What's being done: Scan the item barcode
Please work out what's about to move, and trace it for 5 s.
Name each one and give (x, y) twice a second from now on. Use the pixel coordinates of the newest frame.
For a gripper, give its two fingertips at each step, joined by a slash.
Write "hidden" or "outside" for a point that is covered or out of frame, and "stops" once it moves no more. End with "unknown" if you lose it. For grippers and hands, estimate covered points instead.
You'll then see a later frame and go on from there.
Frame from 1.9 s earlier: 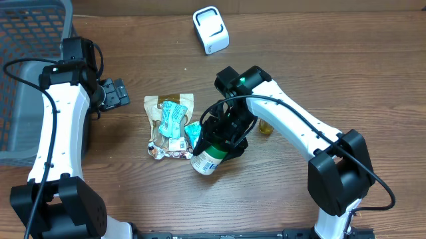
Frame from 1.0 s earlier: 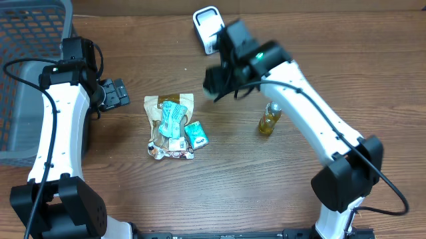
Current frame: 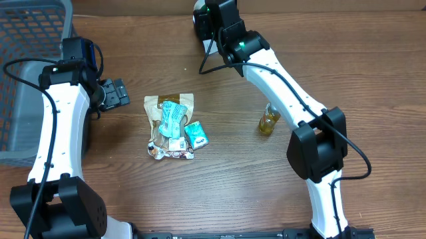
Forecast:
white jar with green lid: (202, 9) (208, 6) (207, 5) (206, 4) (206, 3) (302, 58) (306, 77) (308, 90) (310, 93) (314, 103) (316, 109)
robot's right gripper: (202, 12)/(221, 10) (207, 10)/(225, 7) (200, 11)/(217, 7) (203, 12)/(220, 8) outside (269, 28)/(290, 30) (302, 84)/(323, 89) (301, 85)/(320, 90) (300, 90)/(319, 95) (311, 105)/(329, 111) (309, 104)/(327, 110)

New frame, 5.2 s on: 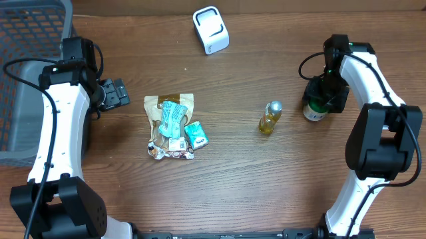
robot's right gripper: (307, 104)/(328, 111) (305, 102)/(330, 110) (303, 84)/(330, 94) (286, 78)/(312, 87) (275, 84)/(298, 90) (283, 73)/(309, 79) (271, 84)/(299, 88) (255, 93)/(285, 93) (255, 104)/(289, 103) (255, 108)/(288, 108) (264, 106)/(287, 108)

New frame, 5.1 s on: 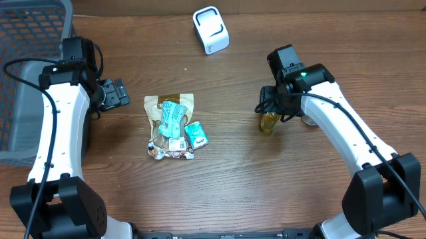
yellow bottle with silver cap: (270, 118) (267, 118) (265, 119) (253, 121) (236, 125) (236, 127) stops
robot's right gripper: (265, 107)/(286, 108) (265, 111)/(286, 113) (265, 113)/(276, 114) (250, 118)/(260, 117) (229, 122)/(238, 120) (233, 121)/(243, 119) (234, 126)/(250, 123) (231, 120)/(257, 116) (230, 115)/(259, 110) (226, 119)/(252, 114) (230, 124)/(250, 121)

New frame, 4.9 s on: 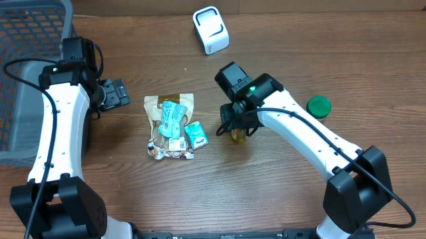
yellow bottle with silver cap: (239, 128) (239, 128) (239, 128) (239, 128) (239, 128) (239, 128) (239, 128) (237, 130) (239, 134) (241, 137) (241, 139)
robot's right gripper: (229, 124)/(251, 120) (231, 124)/(250, 121) (232, 125)/(250, 121) (230, 123)/(250, 120) (230, 124)/(252, 120) (232, 125)/(251, 121) (233, 126)/(250, 123) (235, 127)/(245, 125) (243, 120)/(250, 120) (253, 132)/(256, 131) (253, 132)/(255, 130)

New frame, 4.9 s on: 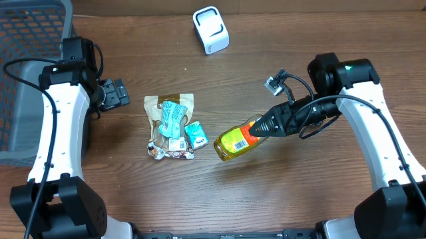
yellow bottle with silver cap: (242, 139) (241, 139) (241, 139) (241, 139) (240, 139) (239, 129) (235, 127) (235, 127) (236, 124) (236, 107) (236, 79)
robot's right gripper: (253, 132)/(255, 130) (253, 132)/(255, 130) (253, 132)/(255, 130) (253, 132)/(255, 130) (253, 132)/(254, 130) (251, 127)/(253, 125) (242, 122)/(248, 120) (239, 121)/(247, 119) (239, 119)/(247, 118) (239, 119)/(247, 117) (238, 108)/(246, 106)

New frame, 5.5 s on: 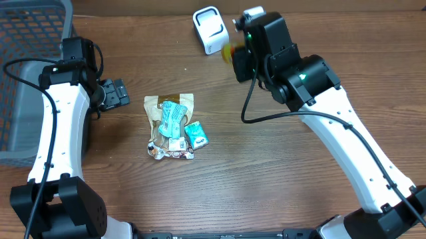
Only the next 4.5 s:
yellow bottle with silver cap: (236, 52) hidden (208, 11) (220, 9) (216, 11) (223, 8) (228, 7) (276, 73) (285, 94) (294, 95)
robot's right gripper: (237, 53)/(247, 49) (213, 28)/(221, 21) (206, 22)/(211, 14) (218, 19)/(223, 13) (214, 20)/(219, 14) (215, 13)/(221, 8) (235, 17)/(243, 12) (278, 69)/(287, 68) (285, 89)/(294, 89) (294, 89)/(303, 89)

